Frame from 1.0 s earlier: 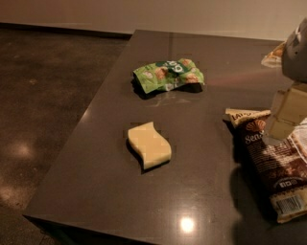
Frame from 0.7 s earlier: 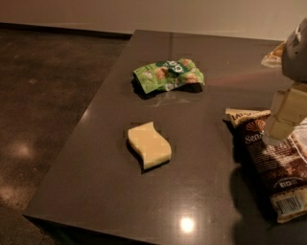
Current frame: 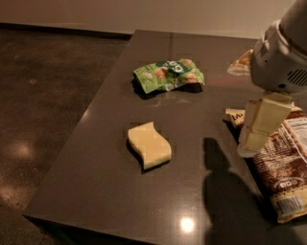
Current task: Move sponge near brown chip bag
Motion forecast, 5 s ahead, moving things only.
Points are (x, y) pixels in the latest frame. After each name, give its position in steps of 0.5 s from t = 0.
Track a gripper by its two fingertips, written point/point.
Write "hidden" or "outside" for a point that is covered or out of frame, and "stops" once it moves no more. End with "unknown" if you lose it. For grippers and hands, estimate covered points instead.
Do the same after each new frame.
yellow sponge: (149, 145) (149, 145) (149, 145) (149, 145) (149, 145) (149, 145) (154, 143) (162, 138) (174, 133) (186, 121) (198, 108)
robot gripper: (246, 154)/(230, 71) (213, 176)/(195, 88) (177, 195)/(163, 105) (152, 196)/(147, 114) (144, 189)/(145, 120) (144, 178)/(147, 128) (150, 165)/(153, 133) (159, 154)/(162, 133) (171, 145)/(173, 127) (183, 131)/(185, 115) (196, 115)/(198, 103)

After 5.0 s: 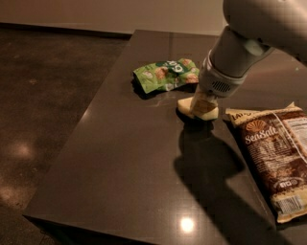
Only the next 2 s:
yellow sponge: (198, 108) (207, 106) (214, 106) (217, 109) (219, 112)
robot gripper: (196, 115)/(198, 103) (205, 115)/(207, 102) (216, 116)/(217, 102) (217, 118)/(219, 102) (215, 124)/(217, 100)

